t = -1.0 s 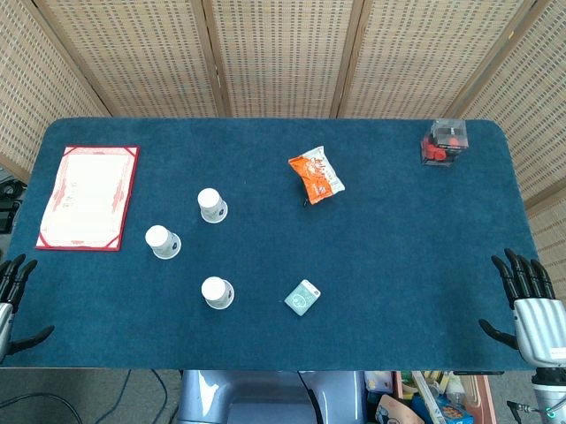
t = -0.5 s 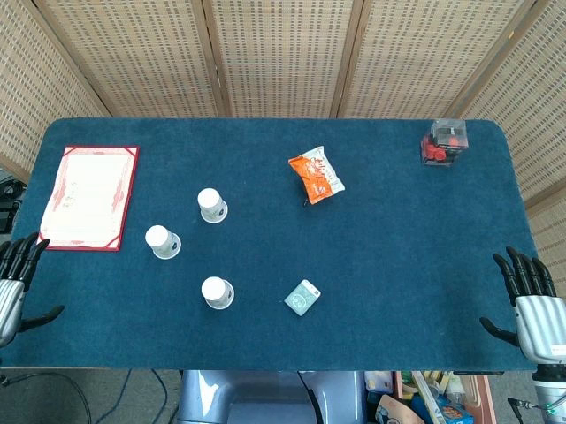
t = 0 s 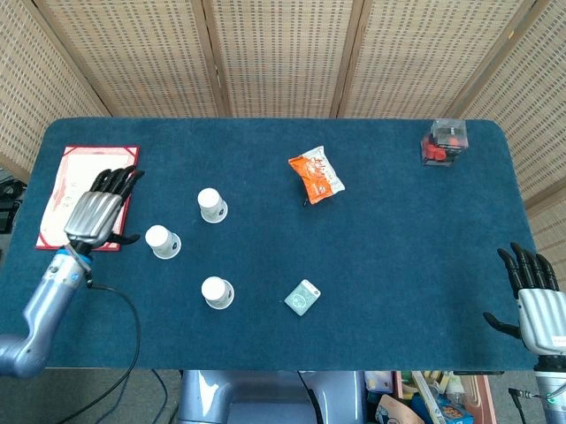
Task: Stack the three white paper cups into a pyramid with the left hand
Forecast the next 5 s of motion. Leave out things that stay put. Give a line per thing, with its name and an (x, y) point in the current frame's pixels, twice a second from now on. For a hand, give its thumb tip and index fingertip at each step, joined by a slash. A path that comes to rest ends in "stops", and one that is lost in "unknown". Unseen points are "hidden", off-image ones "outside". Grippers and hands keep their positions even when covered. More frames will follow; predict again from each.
white paper cup: (212, 206) (212, 206) (212, 206) (215, 207) (214, 232) (196, 244) (191, 247) stops
left robot hand: (139, 237)/(143, 171) (187, 223)/(193, 172) (210, 219)/(216, 181) (218, 218)/(221, 189) (215, 243)/(222, 213) (196, 255)/(204, 226) (192, 257)/(199, 229) (190, 262)/(202, 226) (193, 276)/(222, 220) (197, 304)/(239, 263) (206, 305)/(238, 276)
right robot hand: (484, 314)/(499, 250) (491, 309)/(509, 246) (495, 309)/(515, 245) (498, 309)/(519, 245) (494, 311)/(514, 247) stops

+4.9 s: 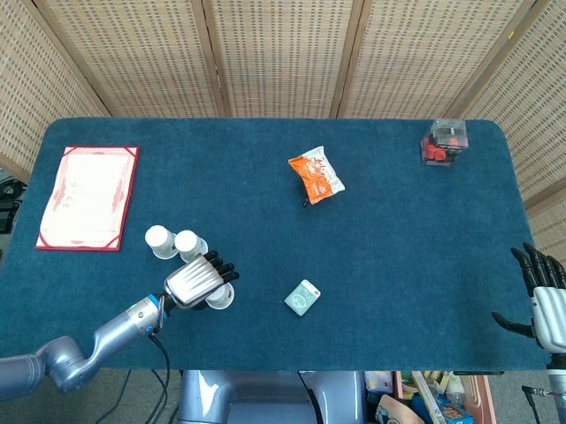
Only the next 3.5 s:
white paper cup: (218, 292) (218, 291) (215, 271) (164, 240) (154, 228) (166, 230) stops
left robot hand: (205, 306)/(239, 276) (210, 301)/(233, 277) (207, 284)/(225, 256) (160, 252)/(169, 223) (152, 240)/(157, 210) (164, 242)/(170, 213) (164, 245)/(174, 209) (154, 240)/(171, 178)

